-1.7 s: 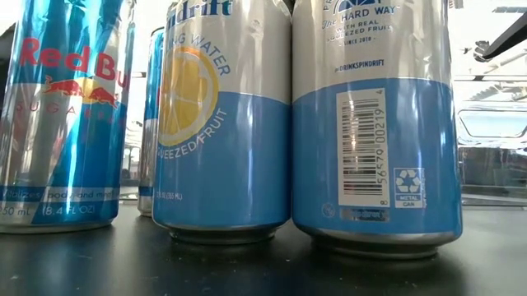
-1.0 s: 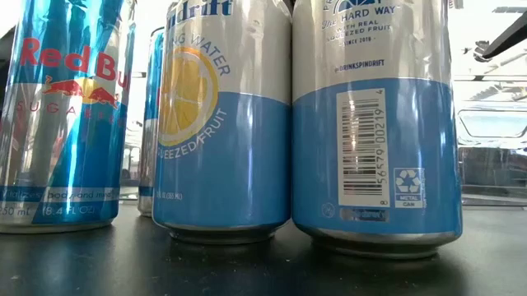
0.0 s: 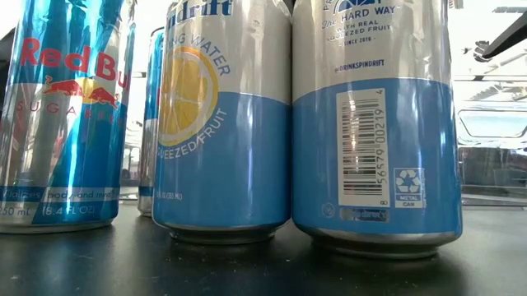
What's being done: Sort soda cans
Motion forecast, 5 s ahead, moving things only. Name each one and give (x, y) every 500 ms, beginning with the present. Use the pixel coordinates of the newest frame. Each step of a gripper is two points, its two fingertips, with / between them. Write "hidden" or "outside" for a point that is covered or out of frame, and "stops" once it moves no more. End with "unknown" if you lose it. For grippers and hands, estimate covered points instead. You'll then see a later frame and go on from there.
right gripper: (243, 45)/(301, 53) (243, 45)/(301, 53) (243, 45)/(301, 53) (243, 45)/(301, 53) (251, 33)/(309, 41) outside outside outside outside outside outside

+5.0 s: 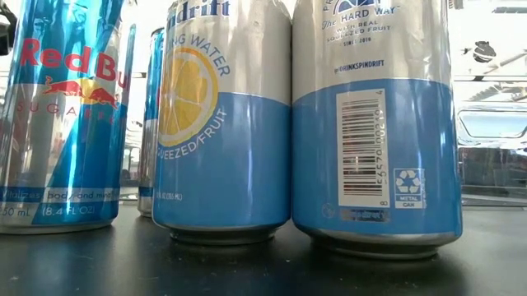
blue and white Spindrift can: (375, 111) (375, 111) (375, 111) (375, 111) (375, 111) (377, 111) (443, 25) hidden hidden hidden hidden
right gripper: outside outside outside outside (354, 0)/(449, 12) (355, 7)/(442, 21) outside outside outside outside outside

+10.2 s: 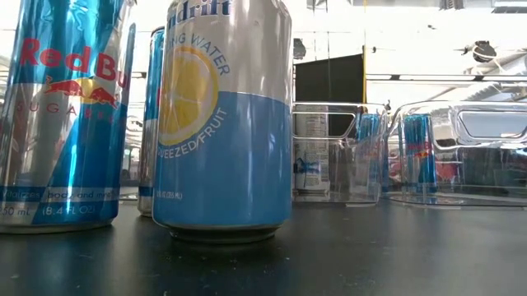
blue and white Spindrift can: (224, 117) (224, 117) (224, 117) (224, 117) (224, 117) (224, 117) (220, 117) (215, 117) (213, 117) (274, 72) (322, 17)

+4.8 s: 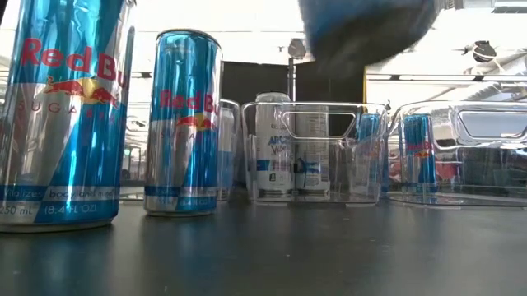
blue and white Spindrift can: (365, 4) (257, 36) (149, 68) (137, 119) (154, 145) (163, 148) stops
left gripper: outside outside (111, 58)/(152, 54) (117, 93)/(159, 90) (124, 118)/(174, 116) (125, 116)/(179, 115) (122, 104)/(175, 104) (119, 97)/(173, 97) outside outside outside
right gripper: outside outside outside outside outside outside outside outside outside (169, 0)/(200, 26) (168, 22)/(210, 51)

